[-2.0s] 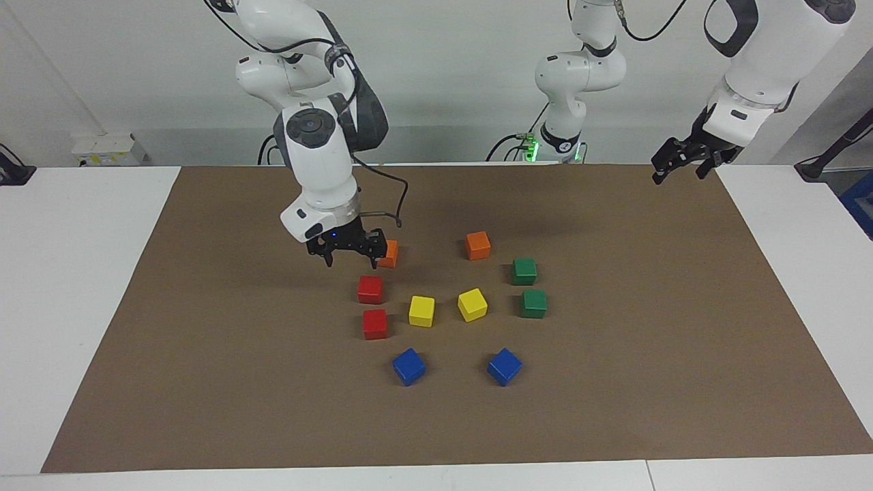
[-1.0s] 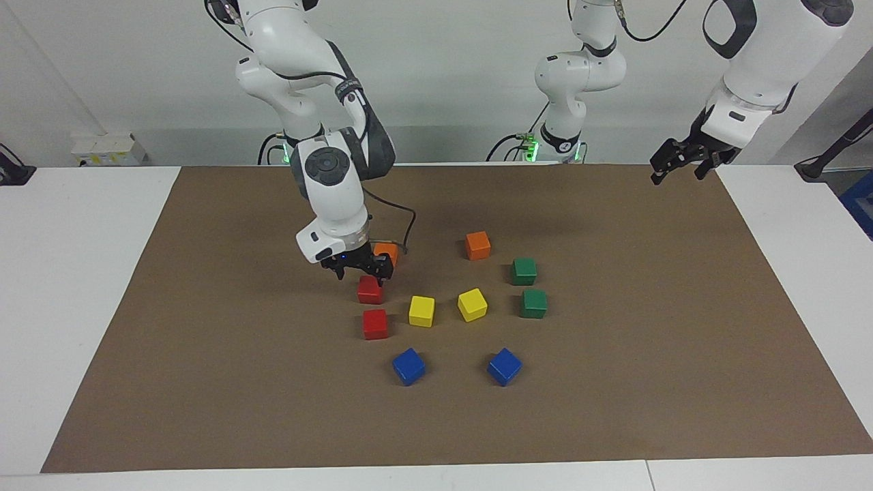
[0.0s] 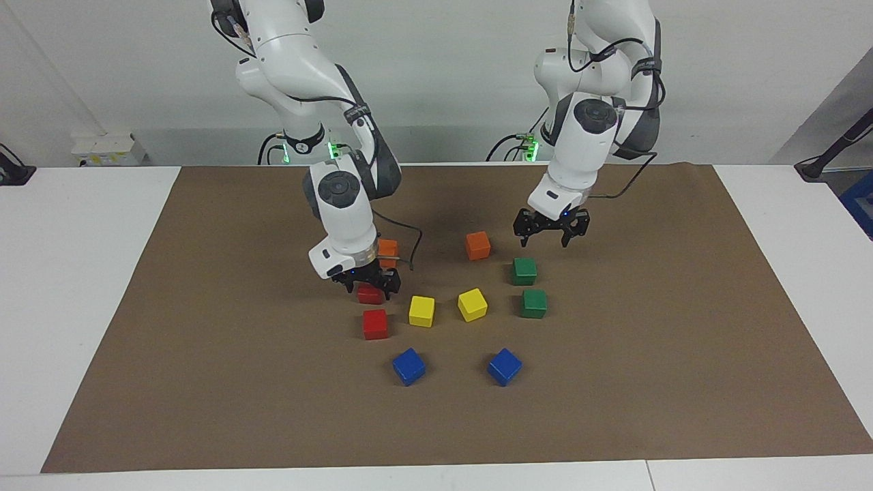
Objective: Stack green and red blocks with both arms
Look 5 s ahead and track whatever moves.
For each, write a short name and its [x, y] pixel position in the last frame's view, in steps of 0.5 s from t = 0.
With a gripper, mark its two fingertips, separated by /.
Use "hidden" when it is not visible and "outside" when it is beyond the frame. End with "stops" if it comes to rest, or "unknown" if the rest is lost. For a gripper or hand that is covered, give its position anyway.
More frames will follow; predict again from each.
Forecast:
red block: [370, 289] [370, 292] [285, 300] [242, 313] [251, 315] stops
green block: [524, 271] [524, 271] [524, 271] [524, 271] [521, 271] [564, 258] [644, 232] [665, 230] [663, 239] [665, 247] [665, 252]
robot's left gripper: [526, 244]/[563, 244] [507, 264]/[543, 266] [505, 269]/[540, 272] [503, 271]/[535, 274] [509, 274]/[529, 276] [548, 262]/[570, 262] [640, 225]/[662, 225] [655, 231]/[676, 232] [649, 241]/[669, 241] [653, 250]/[672, 250] [654, 255]/[673, 254]
robot's right gripper: [352, 291]/[387, 298] [362, 294]/[383, 298] [278, 300]/[303, 299] [232, 317]/[257, 313] [242, 318]/[266, 314] [243, 320]/[266, 317] [245, 321]/[268, 318] [245, 322]/[268, 319] [233, 321]/[274, 315] [245, 300]/[290, 294] [321, 298]/[365, 296]

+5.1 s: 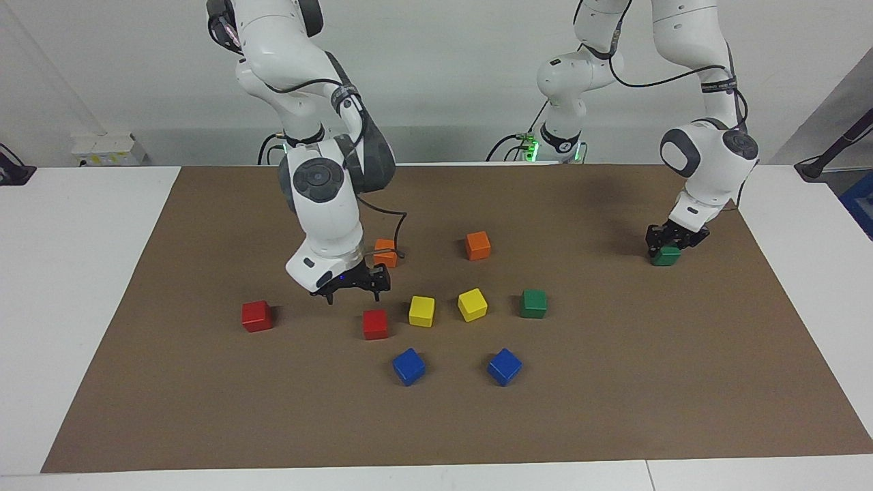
red block: [375, 323] [375, 323] [375, 323] [375, 323] [374, 323] [328, 297] [262, 272] [242, 288] [244, 303] stops
green block: [533, 303] [533, 303] [533, 303] [533, 303] [533, 303] [533, 303] [532, 303] [530, 303] [542, 300] [617, 265] [680, 239]
robot's left gripper: [654, 255]/[673, 255] [655, 254]/[680, 254] [654, 247]/[694, 248] [563, 266]/[603, 268] [527, 295]/[565, 299] [513, 300]/[551, 305] [509, 300]/[545, 306] [515, 303]/[536, 306] [524, 304]/[545, 307] [594, 267]/[618, 269] [668, 237]/[690, 240]
robot's right gripper: [332, 301]/[374, 298] [347, 316]/[389, 314] [351, 324]/[391, 323] [354, 329]/[393, 328] [360, 329]/[387, 328] [315, 300]/[341, 298] [254, 269]/[280, 266] [229, 293]/[255, 290] [235, 307]/[260, 303] stops

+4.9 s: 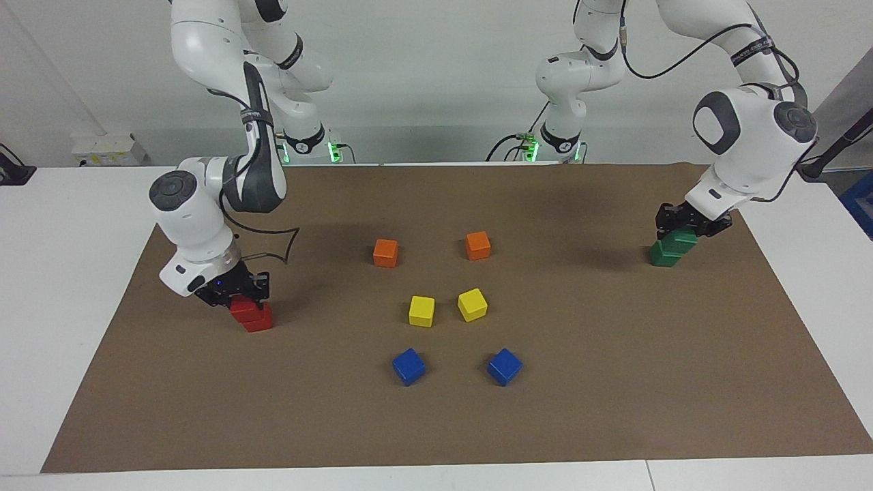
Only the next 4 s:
robot's left gripper: [661, 238]/[684, 241] [672, 242]/[693, 244] [663, 244]/[684, 246] [660, 244]/[680, 246] [656, 242]/[685, 245] [676, 235]/[714, 239] [682, 215]/[720, 211] [683, 173]/[721, 166] [670, 167]/[709, 162]
robot's right gripper: [235, 311]/[259, 307] [238, 311]/[262, 307] [238, 311]/[262, 307] [238, 311]/[262, 308] [234, 311]/[265, 307] [228, 310]/[269, 304] [221, 284]/[266, 278] [209, 205]/[257, 200] [199, 186]/[249, 180]

